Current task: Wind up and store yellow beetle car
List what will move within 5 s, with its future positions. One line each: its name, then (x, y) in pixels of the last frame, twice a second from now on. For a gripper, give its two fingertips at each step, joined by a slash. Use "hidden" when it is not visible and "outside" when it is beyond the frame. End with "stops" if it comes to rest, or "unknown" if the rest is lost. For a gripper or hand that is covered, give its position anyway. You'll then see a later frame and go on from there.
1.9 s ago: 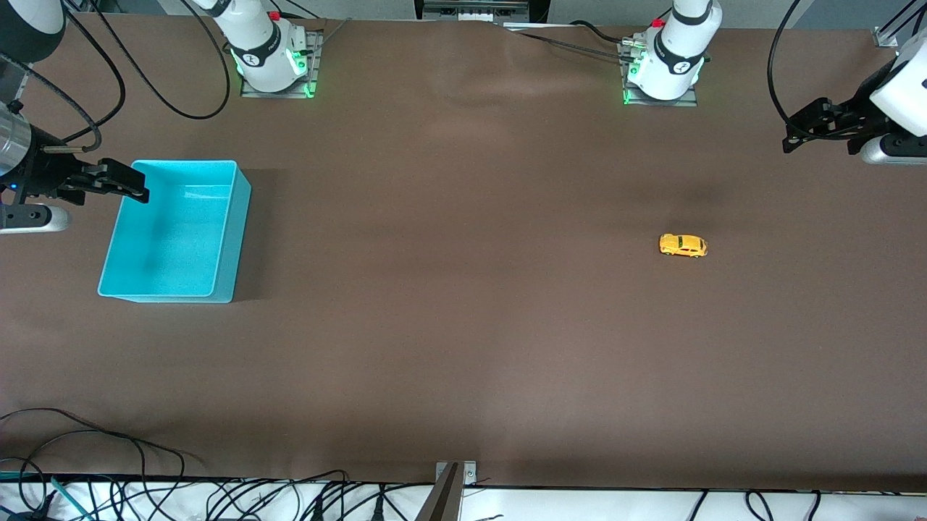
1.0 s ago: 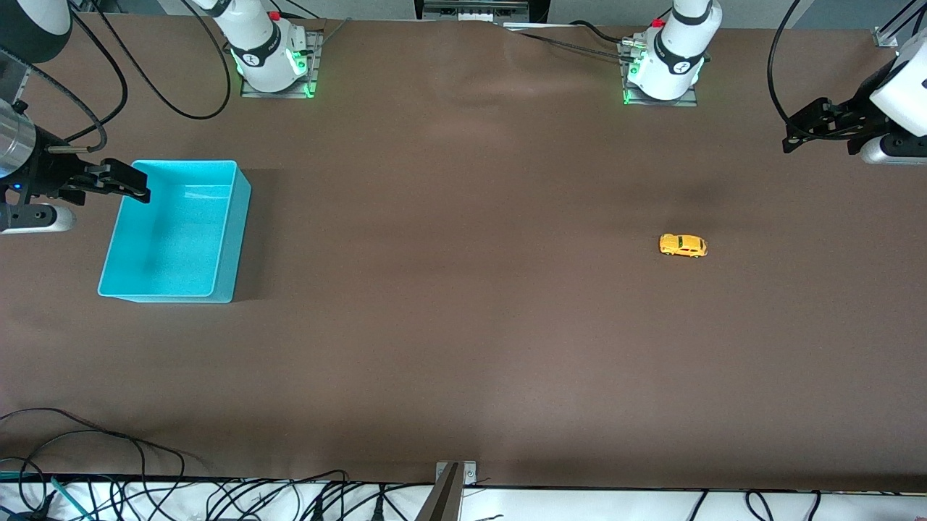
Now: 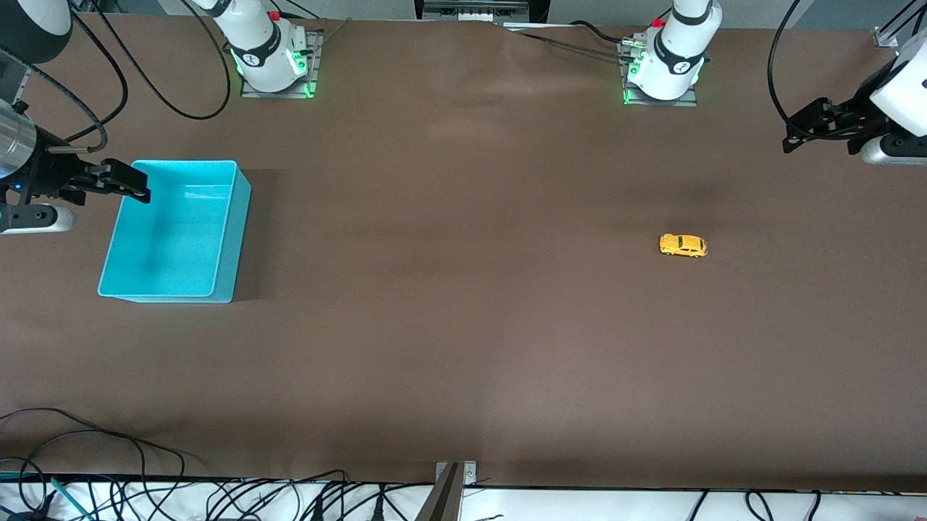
robot's left gripper: (787, 146)/(847, 147) (787, 146)/(847, 147) (787, 146)/(847, 147) (787, 146)/(847, 147) (787, 146)/(847, 147) (784, 145)/(844, 148) (784, 145)/(844, 148) (797, 155)/(856, 155) (783, 173)/(837, 172) (771, 190)/(820, 188) (744, 212)/(789, 210)
robot's right gripper: (86, 199)/(145, 197) (86, 199)/(145, 197) (86, 199)/(145, 197) (87, 202)/(145, 199) (86, 202)/(145, 200) (83, 200)/(142, 197) (77, 197)/(136, 196) (60, 198)/(118, 200) stops

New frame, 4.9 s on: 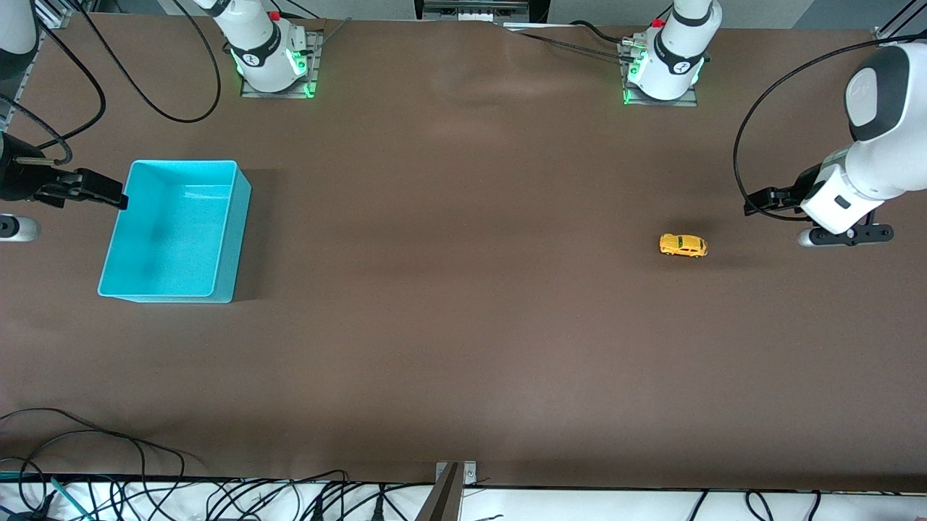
robot's left gripper: (748, 209)/(794, 206) (728, 220)/(770, 218) (709, 227)/(749, 225) (699, 219)/(738, 230) (700, 215)/(729, 242) (701, 219)/(716, 254) (701, 225)/(703, 261) (701, 226)/(703, 262) (693, 229)/(694, 265) (687, 234)/(688, 266) (685, 243)/(686, 259)

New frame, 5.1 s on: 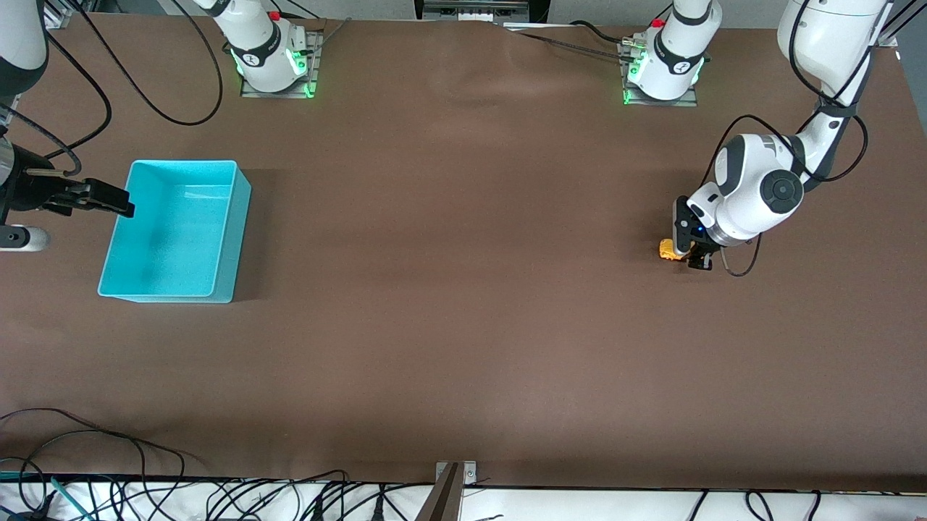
yellow toy beetle car: (682, 250) (688, 250) (697, 250) (724, 252) (748, 252) (753, 252) (754, 251) (747, 251) (660, 258) (478, 279) (302, 305)
robot's left gripper: (685, 243)/(686, 259) (686, 243)/(686, 259) (699, 243)/(700, 260) (727, 244)/(729, 261) (754, 244)/(757, 260) (759, 244)/(762, 260) (757, 242)/(760, 260) (754, 235)/(759, 265) (752, 239)/(757, 273) stops

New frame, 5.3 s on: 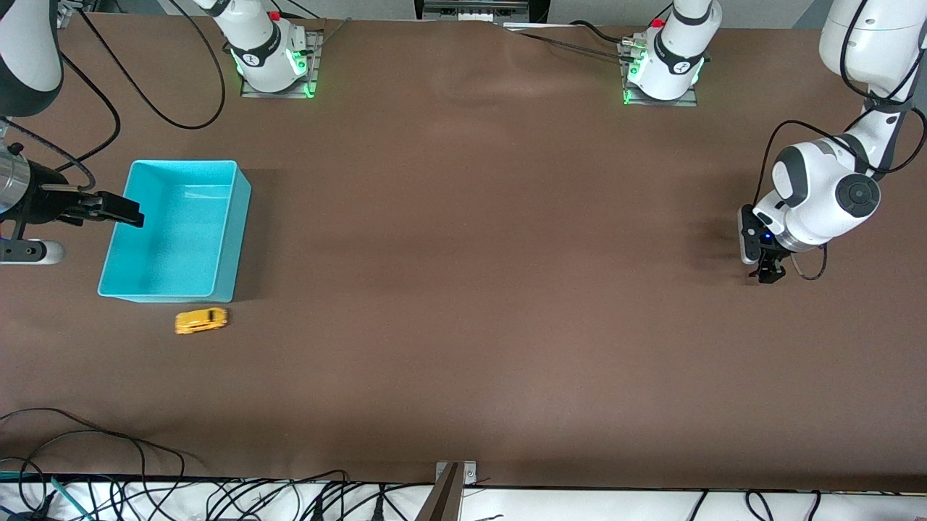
yellow toy beetle car: (201, 320) (97, 339) (59, 346) stops
robot's left gripper: (750, 240)/(754, 275) (764, 241)/(770, 277) (780, 236)/(789, 274) (802, 220)/(813, 259) (823, 208)/(838, 252) (847, 156)/(883, 203) (848, 122)/(901, 159) (810, 115)/(870, 145) (817, 117)/(878, 147) (827, 123)/(892, 142) (825, 124)/(890, 133)
robot's right gripper: (84, 220)/(139, 221) (85, 220)/(139, 221) (96, 224)/(150, 224) (108, 227)/(160, 226) (82, 233)/(133, 224) (34, 256)/(78, 232) (47, 318)/(76, 282) (31, 345)/(59, 309) (37, 351)/(64, 316) (36, 358)/(60, 322) (49, 366)/(69, 329)

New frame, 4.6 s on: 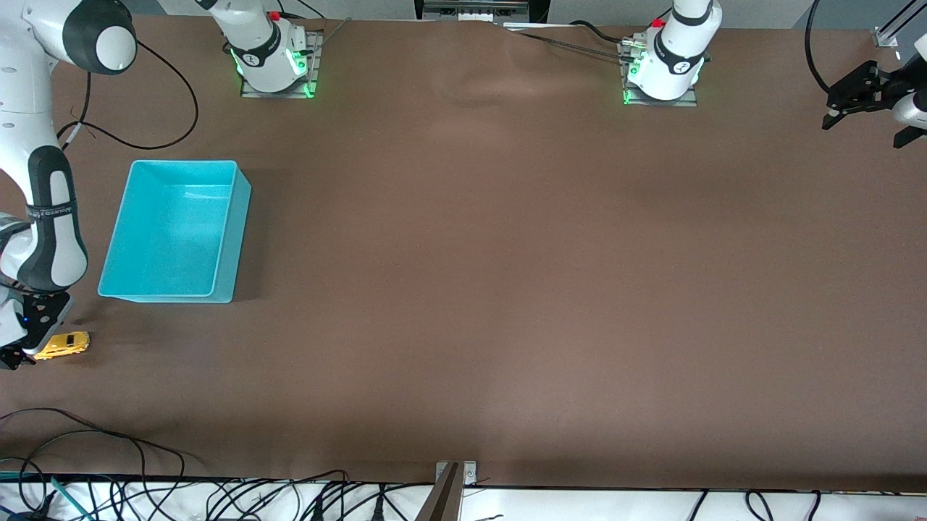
yellow toy beetle car: (61, 346) (61, 346) (56, 350) (51, 354) (46, 357) (52, 337) (126, 282) (167, 237) (171, 212) (168, 203) (173, 198)
robot's left gripper: (827, 124)/(892, 141) (825, 124)/(890, 133) (823, 125)/(887, 132) (822, 125)/(887, 131) (819, 124)/(884, 132) (796, 120)/(860, 131) (799, 118)/(865, 128) (806, 119)/(871, 128) (832, 125)/(897, 131) stops
robot's right gripper: (35, 360)/(59, 323) (52, 365)/(72, 329) (59, 364)/(76, 332) (65, 360)/(75, 341) (53, 363)/(64, 344) (53, 348)/(64, 325) (127, 288)/(139, 267) (179, 236)/(192, 218) (176, 217)/(190, 203) (165, 209)/(180, 196) (171, 209)/(186, 197)

